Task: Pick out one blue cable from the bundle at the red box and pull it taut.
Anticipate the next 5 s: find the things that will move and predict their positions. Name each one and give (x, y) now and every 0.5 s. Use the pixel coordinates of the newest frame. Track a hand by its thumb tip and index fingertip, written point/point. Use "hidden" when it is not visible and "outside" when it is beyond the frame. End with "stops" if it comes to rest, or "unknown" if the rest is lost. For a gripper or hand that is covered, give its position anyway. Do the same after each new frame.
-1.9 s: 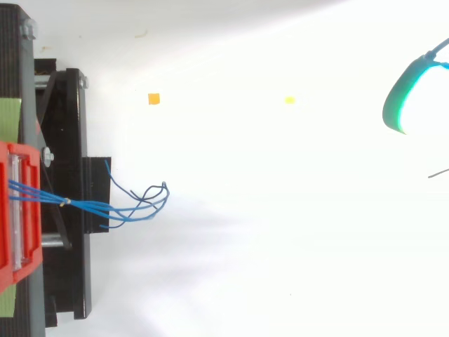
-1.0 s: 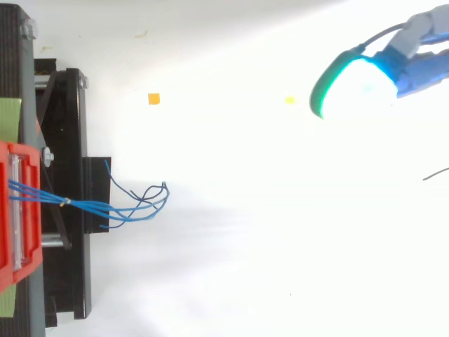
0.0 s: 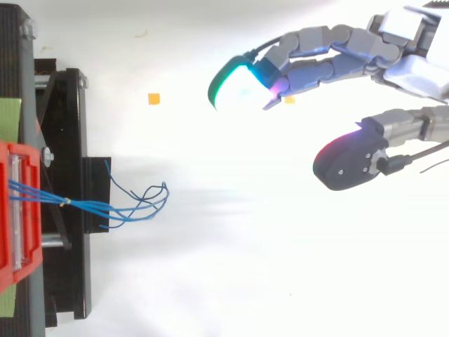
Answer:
robot hand: (313, 158)/(229, 114) (259, 168)/(196, 122) (234, 170)/(178, 119) (220, 186)/(170, 126) (187, 181)/(139, 132) (176, 190)/(126, 144) (163, 195)/(116, 160) (152, 206)/(102, 177) (149, 219)/(101, 189) (148, 227)/(99, 196) (148, 236)/(98, 206)

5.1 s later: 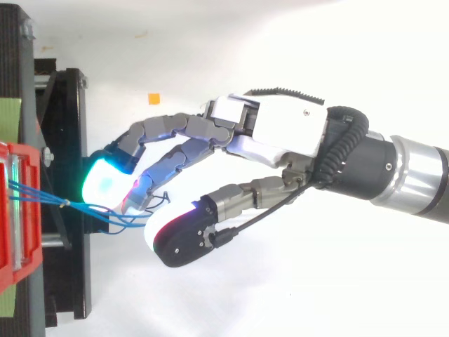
blue cable: (120, 216) (122, 221) (116, 213) (118, 214) (119, 215) (120, 215) (122, 214) (123, 216) (123, 222) (123, 226) (123, 228)
blue cable: (116, 219) (118, 225) (112, 217) (114, 218) (115, 219) (116, 218) (119, 217) (120, 219) (120, 225) (120, 229) (120, 231)
blue cable: (113, 223) (114, 228) (109, 220) (111, 221) (112, 221) (113, 220) (116, 219) (118, 219) (118, 225) (118, 228) (118, 231)
robot hand: (148, 238)/(98, 208) (145, 249)/(90, 216) (127, 251)/(77, 225) (122, 251)/(75, 230) (116, 250)/(73, 234) (112, 246)/(75, 239) (104, 235)/(79, 242) (99, 232)/(81, 248) (101, 240)/(79, 252) (106, 246)/(83, 256) (102, 246)/(87, 260)

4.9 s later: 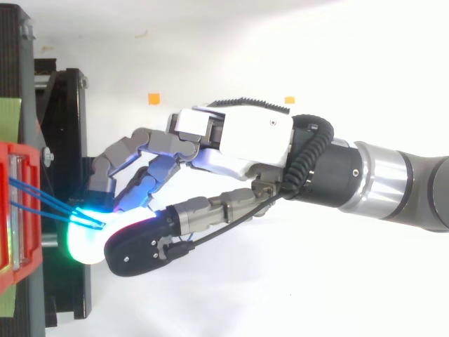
blue cable: (123, 227) (122, 230) (124, 234) (135, 223) (139, 223) (141, 223) stops
blue cable: (120, 230) (119, 233) (121, 236) (130, 226) (131, 230) (131, 232) (132, 228) (132, 227) (131, 234) (131, 234) (133, 228)
blue cable: (118, 230) (117, 232) (119, 236) (129, 225) (132, 225) (134, 225) (135, 226) (134, 227) (134, 227) (136, 226) (136, 224)
robot hand: (102, 245)/(86, 260) (104, 252)/(88, 262) (109, 259)/(94, 266) (126, 252)/(114, 255) (139, 261)/(120, 256) (147, 273)/(122, 256) (142, 267)/(121, 256) (135, 255)/(118, 257) (140, 270)/(119, 258) (145, 280)/(120, 257) (135, 257)/(117, 255)

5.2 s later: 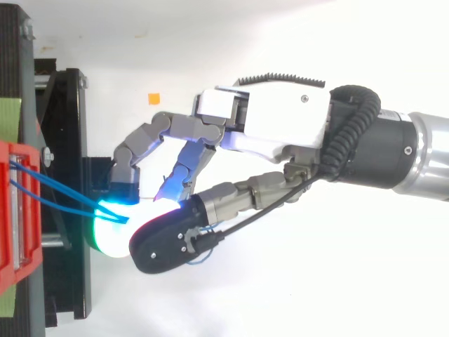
blue cable: (143, 222) (144, 222) (145, 222) (145, 223) (145, 231) (145, 235) (142, 233) (140, 231) (143, 230) (152, 246) (153, 244)
blue cable: (135, 225) (135, 230) (135, 235) (135, 233) (133, 240) (131, 243) (130, 240) (128, 236) (130, 236) (137, 246) (137, 249)
blue cable: (136, 223) (137, 223) (138, 222) (138, 224) (138, 232) (136, 239) (132, 240) (128, 242) (130, 241) (135, 247) (133, 252)
robot hand: (127, 241)/(114, 253) (128, 245)/(117, 255) (130, 249)/(120, 256) (120, 236)/(122, 256) (126, 262)/(127, 255) (128, 269)/(125, 256) (124, 260)/(120, 256) (120, 251)/(114, 256) (124, 258)/(119, 251) (149, 277)/(126, 251) (147, 269)/(130, 255)

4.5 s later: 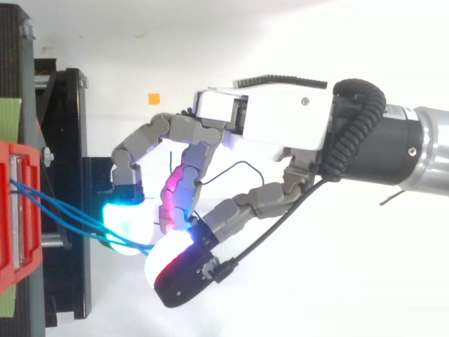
blue cable: (152, 246) (153, 244) (154, 242) (154, 242) (157, 243) (159, 240) (159, 236) (159, 232) (159, 228) (161, 229) (162, 230)
blue cable: (137, 246) (137, 249) (137, 252) (138, 255) (141, 255) (141, 254) (140, 252) (139, 249) (139, 249) (125, 249) (103, 243)
blue cable: (135, 247) (133, 252) (131, 257) (130, 260) (133, 258) (133, 262) (131, 265) (131, 262) (131, 262) (118, 256) (98, 242)
robot hand: (149, 277)/(126, 251) (147, 269)/(130, 255) (144, 262)/(133, 258) (145, 265)/(135, 260) (152, 280)/(137, 261) (157, 285)/(139, 261) (153, 276)/(139, 260) (145, 264)/(139, 258) (149, 268)/(140, 255) (163, 285)/(139, 255) (162, 279)/(135, 256)

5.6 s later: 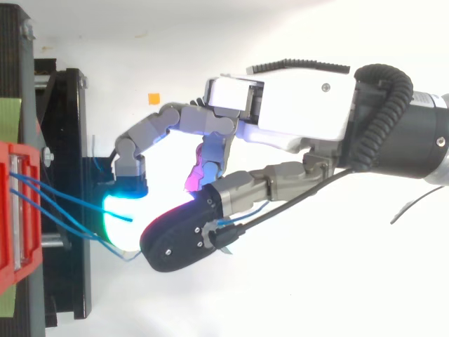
blue cable: (161, 224) (162, 224) (163, 224) (164, 219) (166, 213) stops
blue cable: (100, 239) (101, 235) (103, 231) (107, 227) (110, 224) stops
blue cable: (94, 238) (95, 238) (96, 237) (98, 235) (101, 234) stops
robot hand: (137, 237)/(125, 247) (138, 244)/(132, 248) (142, 250)/(138, 249) (157, 258)/(145, 246) (171, 267)/(152, 243) (154, 235)/(152, 243) (144, 218)/(153, 242) (150, 230)/(154, 242) (156, 238)/(155, 241) (156, 235)/(157, 239) (156, 234)/(158, 238)

